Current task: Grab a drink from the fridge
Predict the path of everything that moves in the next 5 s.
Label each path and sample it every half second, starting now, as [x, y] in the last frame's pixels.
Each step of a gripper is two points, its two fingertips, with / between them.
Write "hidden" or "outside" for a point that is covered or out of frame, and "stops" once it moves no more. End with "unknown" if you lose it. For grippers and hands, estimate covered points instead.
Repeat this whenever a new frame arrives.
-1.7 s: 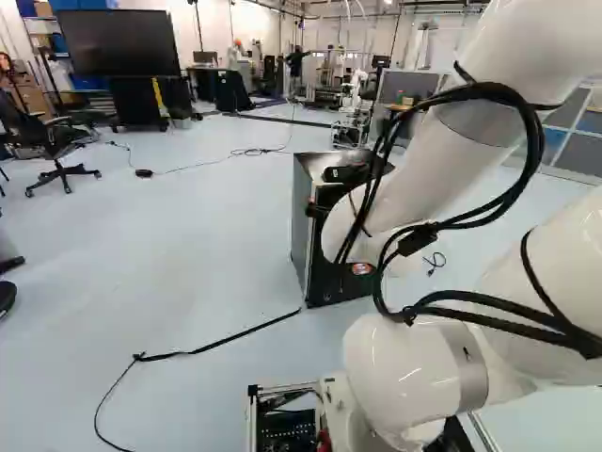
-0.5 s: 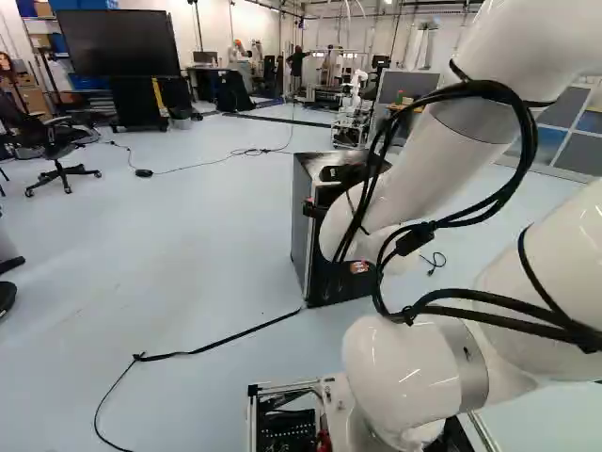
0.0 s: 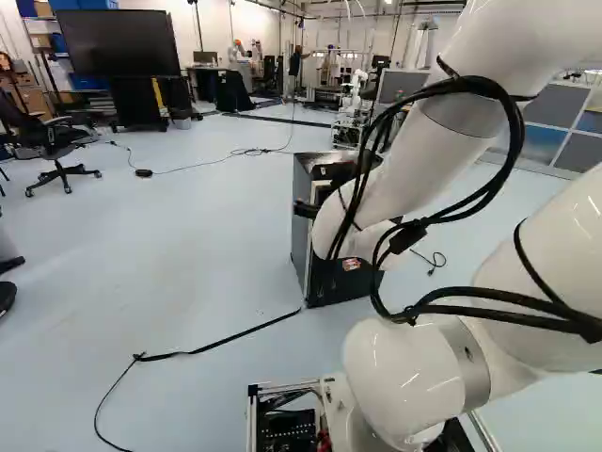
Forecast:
robot's right gripper: [299, 202]/[339, 199] [288, 201]/[328, 198] [282, 196]/[322, 195] [277, 197]/[317, 199] [276, 198]/[315, 202] [277, 199]/[316, 205] [284, 200]/[321, 209] [295, 203]/[328, 214] [301, 199]/[331, 214] [301, 195]/[329, 211] [307, 194]/[335, 210]

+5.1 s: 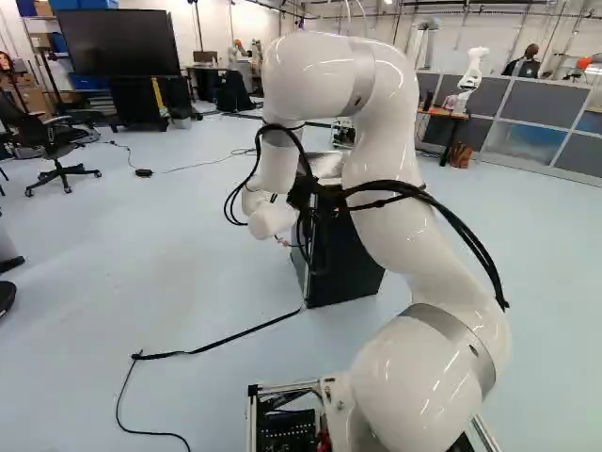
black mini fridge door: [354, 241] [354, 241] [358, 248] [363, 255] [368, 260] [371, 263] [379, 267] [395, 274] [408, 276] [420, 276] [431, 274]
black strap with cord: [182, 354] [182, 354] [186, 354] [190, 353] [193, 352] [194, 352] [198, 351] [206, 352] [211, 361] [219, 360] [227, 359]
robot's right gripper: [309, 194]/[336, 211] [317, 195]/[345, 212] [327, 201]/[357, 218] [334, 207]/[365, 226] [343, 215]/[376, 235] [355, 216]/[390, 238] [376, 222]/[411, 247] [404, 232]/[438, 263] [435, 244]/[465, 283] [458, 248]/[483, 288] [476, 245]/[494, 285]

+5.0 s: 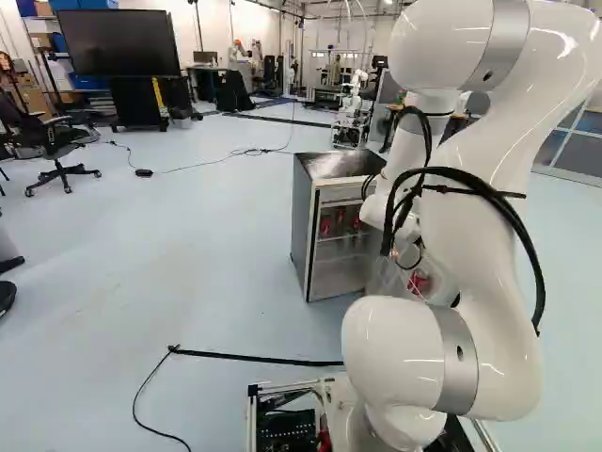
black mini fridge door: [431, 274] [440, 270] [447, 267] stops
black strap with cord: [227, 359] [233, 358] [238, 357] stops
robot's right gripper: [476, 245]/[494, 285] [493, 243]/[504, 282] [500, 234]/[506, 272] [502, 230]/[506, 266] [500, 230]/[512, 268] [485, 221]/[512, 257] [463, 214]/[500, 246] [438, 210]/[480, 236] [412, 205]/[455, 224] [386, 207]/[427, 219] [362, 213]/[400, 220]

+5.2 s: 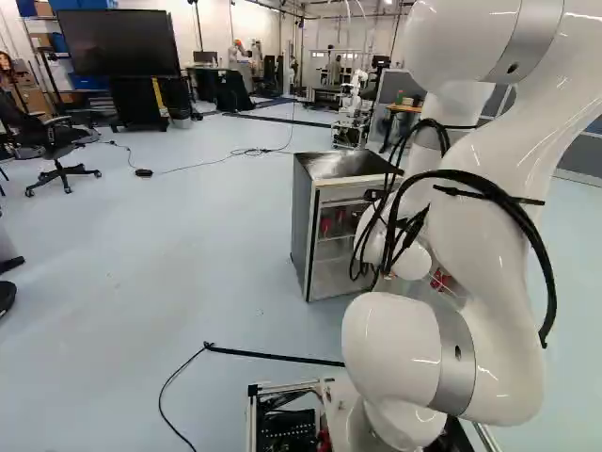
robot's right gripper: [354, 216]/[391, 221] [346, 221]/[381, 224] [344, 226]/[378, 229] [342, 232]/[375, 235] [340, 232]/[372, 235] [338, 232]/[369, 235] [337, 232]/[366, 235] [338, 233]/[367, 236] [339, 234]/[367, 237] [341, 232]/[368, 235] [342, 229]/[369, 231]

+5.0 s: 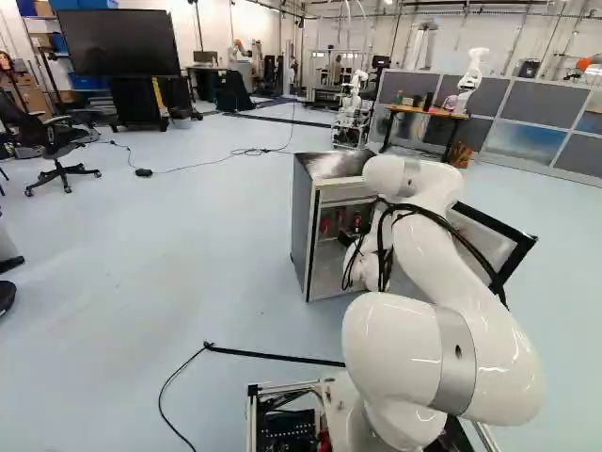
robot's right gripper: [342, 229]/[369, 231] [341, 225]/[367, 227] [342, 225]/[367, 226] [343, 225]/[369, 226] [345, 224]/[370, 226] [346, 223]/[371, 224] [345, 221]/[369, 222] [344, 220]/[368, 221] [350, 218]/[361, 218] stops

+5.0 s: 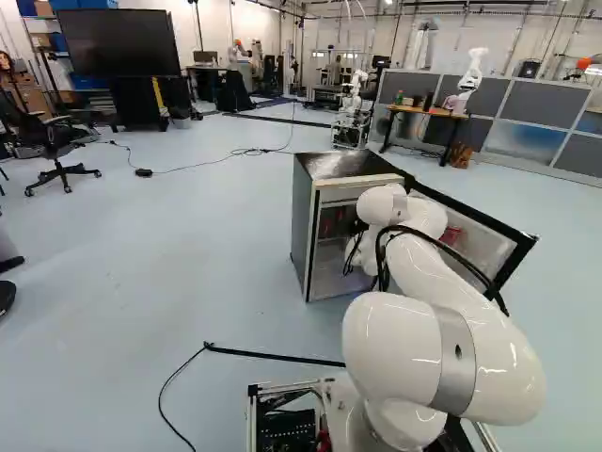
red soda can: hidden hidden [363, 224] [365, 224] [364, 224] [363, 224] [363, 221] [363, 219] [365, 212] [368, 206] [370, 198]
robot's right gripper: [352, 215]/[361, 216] [353, 221]/[362, 222] [356, 223]/[365, 224] [358, 223]/[368, 224] [357, 224]/[368, 225] [356, 224]/[367, 225] [355, 224]/[366, 225] [356, 219]/[368, 220] [357, 211]/[370, 212] [359, 202]/[372, 203] [361, 194]/[374, 194]

